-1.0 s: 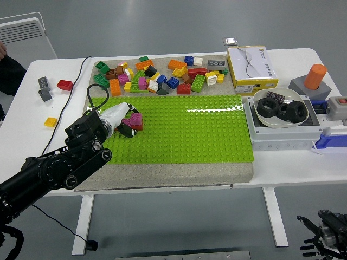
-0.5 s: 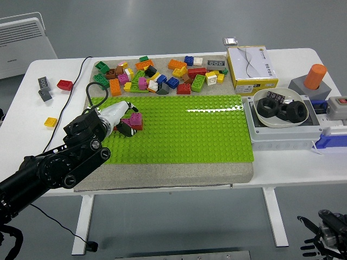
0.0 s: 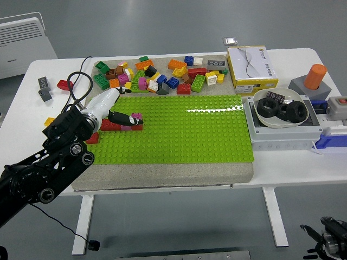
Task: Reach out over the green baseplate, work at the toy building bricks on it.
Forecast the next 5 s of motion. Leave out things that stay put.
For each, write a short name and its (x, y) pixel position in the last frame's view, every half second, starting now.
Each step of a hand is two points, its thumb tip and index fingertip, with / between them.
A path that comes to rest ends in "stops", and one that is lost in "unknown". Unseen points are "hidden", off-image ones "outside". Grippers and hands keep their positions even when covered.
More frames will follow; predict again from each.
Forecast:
left robot hand: (143, 122)/(131, 92) (153, 104)/(136, 99) (149, 111)/(132, 112) (150, 113)/(133, 113) (150, 116)/(134, 116) (151, 120)/(136, 119) (150, 121)/(136, 120) (148, 121)/(135, 119) (144, 123)/(131, 115) (139, 122)/(129, 110) (123, 138)/(115, 124)
right robot hand: (301, 226)/(307, 251) (300, 226)/(305, 252) (299, 224)/(305, 249) (298, 222)/(303, 246) (297, 219)/(303, 244) (297, 219)/(303, 244) (296, 219)/(302, 244) (296, 219)/(302, 244) (296, 219)/(301, 244) (295, 221)/(300, 246) (288, 218)/(293, 243)

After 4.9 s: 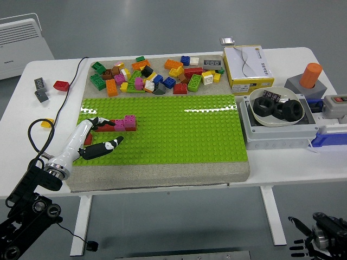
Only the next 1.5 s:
left robot hand: (123, 138)/(115, 125) (120, 138)/(115, 122) (134, 142)/(131, 128) (133, 142)/(130, 128)
right robot hand: (288, 218)/(293, 242) (287, 219)/(292, 244) (279, 235)/(285, 259) (285, 236)/(284, 259)

